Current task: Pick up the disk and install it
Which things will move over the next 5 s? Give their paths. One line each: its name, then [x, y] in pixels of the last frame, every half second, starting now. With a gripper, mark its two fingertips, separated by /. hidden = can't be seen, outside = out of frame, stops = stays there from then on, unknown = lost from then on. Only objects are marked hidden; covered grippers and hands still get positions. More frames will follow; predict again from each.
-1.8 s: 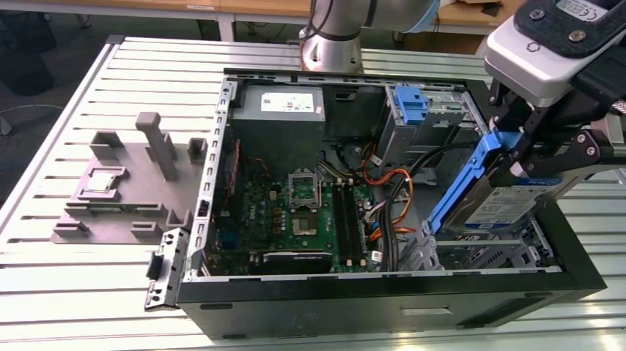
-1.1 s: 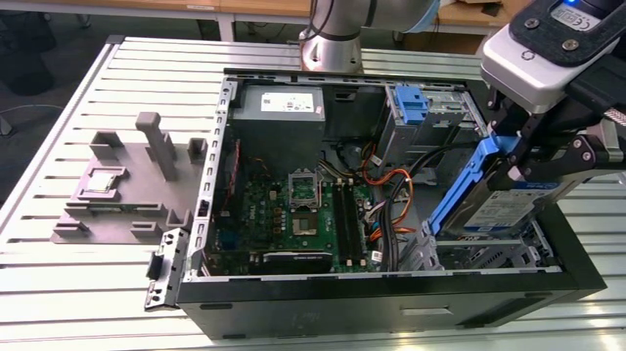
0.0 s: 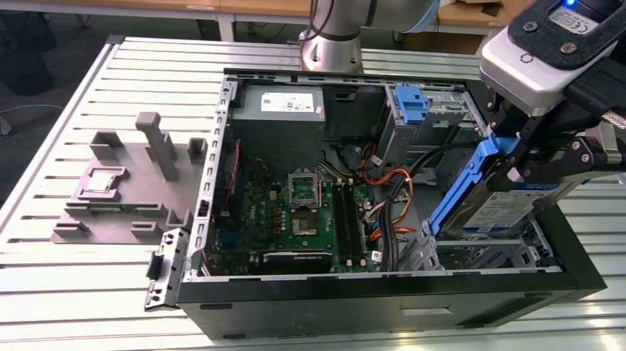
gripper: [501, 185]/[490, 162] [499, 187]/[489, 165] [497, 189]/[487, 167] [497, 189]/[487, 167] [498, 188]/[488, 166] [499, 188]/[488, 165] [499, 189]/[488, 167] [497, 191]/[487, 169] [496, 193]/[485, 170] stops

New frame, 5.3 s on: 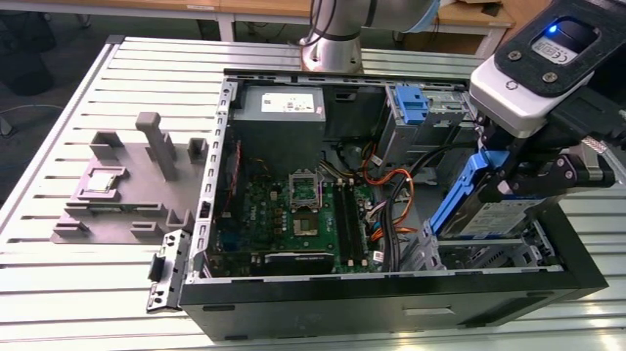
hard disk in blue caddy: [496, 204] [495, 205] [493, 206] [492, 208] [491, 209] [489, 211] [488, 213] [488, 213] [486, 215] stops
gripper: [492, 197]/[482, 174] [491, 198]/[481, 176] [490, 199]/[479, 177] [489, 201]/[478, 179] [487, 202]/[477, 180] [486, 204]/[476, 182] [485, 205]/[475, 183] [483, 206]/[474, 185] [482, 208]/[473, 186] stops

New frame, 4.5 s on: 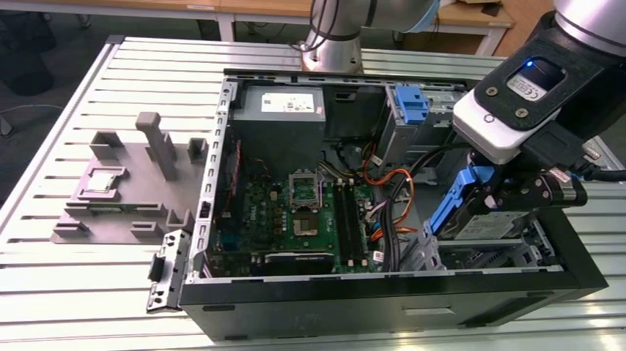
hard disk in blue caddy: [485, 216] [484, 218] [483, 219] [481, 220] [481, 221] [480, 221] [471, 235] [455, 256] stops
gripper: [481, 209]/[472, 188] [480, 211]/[470, 189] [478, 212]/[469, 191] [477, 213]/[468, 192] [476, 214]/[467, 193] [476, 215]/[467, 193] [477, 216]/[467, 191] [479, 220]/[465, 187] [478, 221]/[465, 189] [472, 217]/[465, 199] [466, 213]/[465, 210]

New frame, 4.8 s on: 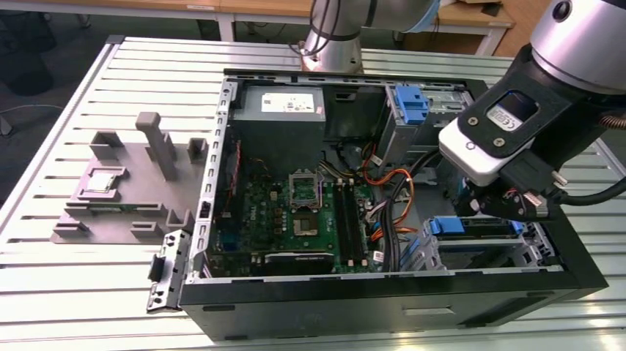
gripper: [468, 215]/[464, 206] [466, 213]/[466, 213] [467, 214]/[467, 214] [467, 214]/[467, 214] [467, 214]/[467, 214] [467, 214]/[467, 214] [477, 214]/[477, 214] stops

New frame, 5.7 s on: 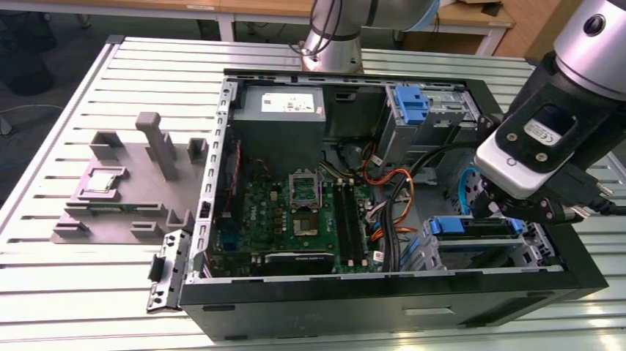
gripper: [483, 212]/[483, 212] [489, 212]/[488, 212] [493, 212]/[493, 212] [495, 211]/[495, 211] [497, 211]/[497, 211] [497, 211]/[497, 211] [498, 211]/[498, 211] [502, 210]/[502, 210] stops

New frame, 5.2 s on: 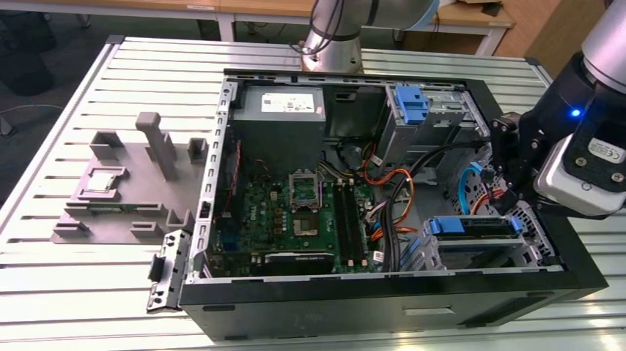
gripper: [507, 208]/[506, 208] [509, 205]/[509, 205] [511, 202]/[511, 202] [513, 200]/[513, 200] [515, 197]/[515, 197] [516, 195]/[516, 195] [517, 193]/[517, 193] [519, 191]/[518, 190] [519, 188]/[519, 188] stops

